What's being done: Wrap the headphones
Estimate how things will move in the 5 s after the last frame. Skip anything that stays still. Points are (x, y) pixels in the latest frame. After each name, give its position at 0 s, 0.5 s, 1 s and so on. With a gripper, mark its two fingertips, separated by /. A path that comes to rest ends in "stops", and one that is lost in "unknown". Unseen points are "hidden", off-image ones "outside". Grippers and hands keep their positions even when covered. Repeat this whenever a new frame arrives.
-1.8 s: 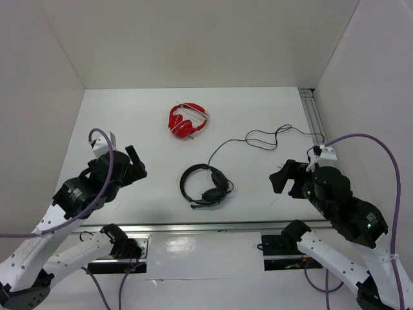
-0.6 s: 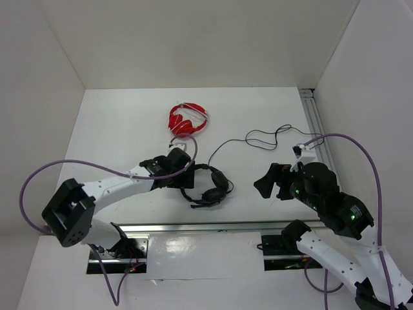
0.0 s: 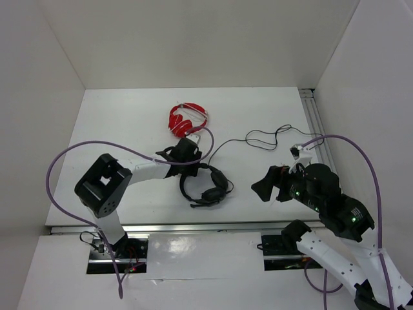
black wired headset: (206, 185) (205, 184) (203, 182) (181, 150) (162, 133) (161, 136) (160, 139) (158, 141) (158, 135) (158, 142) (166, 159)
robot's left gripper: (183, 167)/(196, 171) (180, 173)/(193, 177) (186, 175)/(186, 175) (158, 146)/(158, 146) (124, 131)/(124, 131) (128, 137)/(128, 137) (129, 138)/(129, 138) (125, 144)/(125, 144) (134, 154)/(134, 154) (132, 157)/(132, 157) (143, 163)/(143, 163)
robot's right gripper: (252, 185)/(272, 182) (252, 185)/(271, 181) (252, 185)/(271, 181) (245, 172)/(261, 165) (215, 167)/(229, 155) (202, 160)/(216, 147) (199, 150)/(202, 147) (191, 161)/(191, 161) (174, 177)/(174, 177) (163, 192)/(163, 192) (165, 187)/(165, 187)

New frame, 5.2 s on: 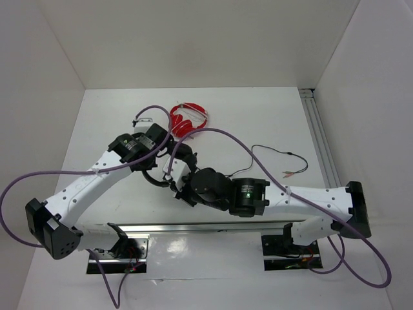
black wired headset: (169, 165) (175, 172) (186, 182) (186, 190) (186, 193) (186, 182) (190, 176) (173, 140) (155, 112) (147, 120) (154, 145)
robot's left gripper: (142, 164)/(142, 164) (148, 167)/(148, 167) (166, 171)/(166, 171) (161, 179)/(161, 179) (159, 181)/(159, 181) (158, 172)/(158, 172) (162, 166)/(162, 166) (148, 144)/(148, 144) (128, 118)/(128, 118) (116, 139)/(116, 139) (127, 154)/(127, 154)
robot's right gripper: (174, 187)/(174, 187) (191, 172)/(191, 172) (200, 153)/(201, 152) (204, 149)/(207, 146) (198, 166)/(205, 159) (201, 173)/(210, 163) (200, 181)/(206, 174) (196, 183)/(196, 183) (181, 189)/(181, 189) (176, 204)/(176, 204) (173, 189)/(173, 189)

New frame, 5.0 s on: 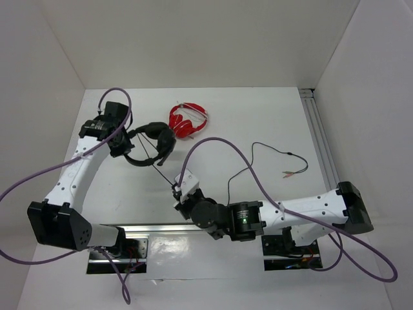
black wired headset: (152, 143) (171, 171) (184, 191) (187, 193) (186, 172) (166, 127) (159, 126) (173, 151) (189, 180) (201, 183) (198, 160)
robot's left gripper: (125, 152)/(125, 152) (147, 168)/(147, 168) (159, 182)/(159, 182) (165, 183)/(165, 183) (162, 162)/(162, 162) (132, 133)/(132, 133) (130, 124)/(130, 124) (141, 150)/(141, 150) (162, 168)/(162, 168) (178, 173)/(178, 173) (172, 150)/(172, 150)
robot's right gripper: (174, 191)/(174, 191) (182, 165)/(182, 165) (194, 149)/(194, 149) (205, 145)/(205, 145) (191, 175)/(193, 174) (194, 190)/(195, 189) (194, 204)/(194, 204) (194, 179)/(194, 179) (218, 141)/(218, 141) (225, 126)/(225, 126) (199, 158)/(199, 158)

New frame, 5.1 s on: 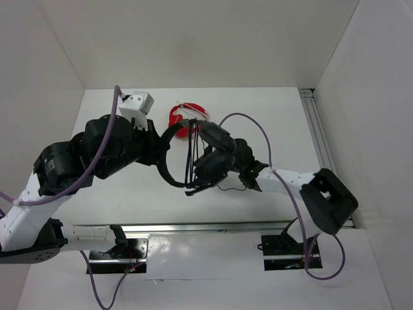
black wired headset: (197, 154) (168, 114) (155, 118) (168, 150) (191, 171) (200, 177) (190, 161) (182, 151) (181, 131) (180, 134) (178, 140)
robot's left gripper: (168, 144)/(168, 144) (131, 110)/(131, 110) (122, 132)/(122, 132) (139, 156)/(139, 156) (172, 167)/(172, 167) (173, 162)/(173, 162) (162, 145)/(162, 145) (150, 144)/(150, 144) (148, 130)/(148, 130) (147, 134)/(147, 134) (149, 142)/(149, 142)
robot's right gripper: (193, 163)/(193, 163) (204, 193)/(204, 193) (191, 207)/(191, 207) (201, 154)/(201, 154) (223, 114)/(223, 114) (218, 124)/(218, 124) (188, 159)/(188, 159) (177, 172)/(178, 171) (181, 181)/(182, 180) (180, 174)/(185, 171) (176, 172)/(184, 167)

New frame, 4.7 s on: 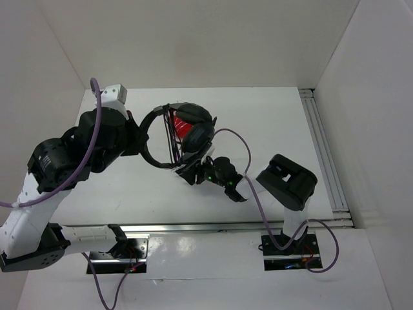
black wired headset: (179, 135) (177, 144) (166, 123) (157, 116) (156, 144) (187, 171) (190, 178) (192, 173) (195, 167) (192, 161) (192, 164)
robot's left gripper: (147, 135)/(147, 135) (147, 144)/(147, 144) (144, 144)/(144, 144) (118, 116)/(118, 116) (129, 147)/(129, 147) (160, 161)/(160, 161) (163, 165)/(163, 165) (170, 166)/(170, 166) (169, 159)/(169, 159) stops
robot's right gripper: (179, 173)/(186, 168) (173, 168)/(178, 166) (177, 168)/(178, 167) (180, 201)/(182, 200) (181, 203)/(183, 202) (204, 136)/(205, 135) (211, 143)/(213, 142) (206, 153)/(208, 151) (219, 145)/(229, 141) (227, 148)/(243, 145) (239, 146)/(257, 147)

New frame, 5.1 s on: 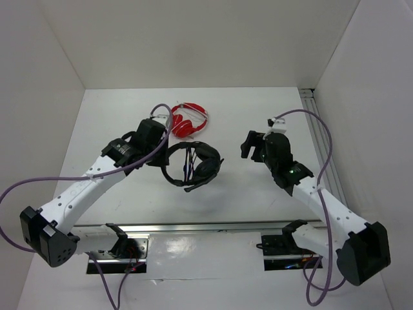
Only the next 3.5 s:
black wired headset: (192, 165) (204, 167) (190, 168) stops
robot's left gripper: (167, 159)/(167, 159) (181, 162)/(181, 162) (169, 171)/(169, 171) (165, 173)/(165, 173) (154, 179)/(171, 172) (141, 166)/(162, 158) (112, 191)/(128, 189) (108, 200)/(125, 198)
robot's right gripper: (242, 145)/(261, 147) (249, 140)/(271, 143) (247, 153)/(268, 154) (241, 161)/(262, 161) (239, 164)/(259, 163) (233, 162)/(254, 160) (263, 174)/(284, 172) (275, 182)/(296, 180)

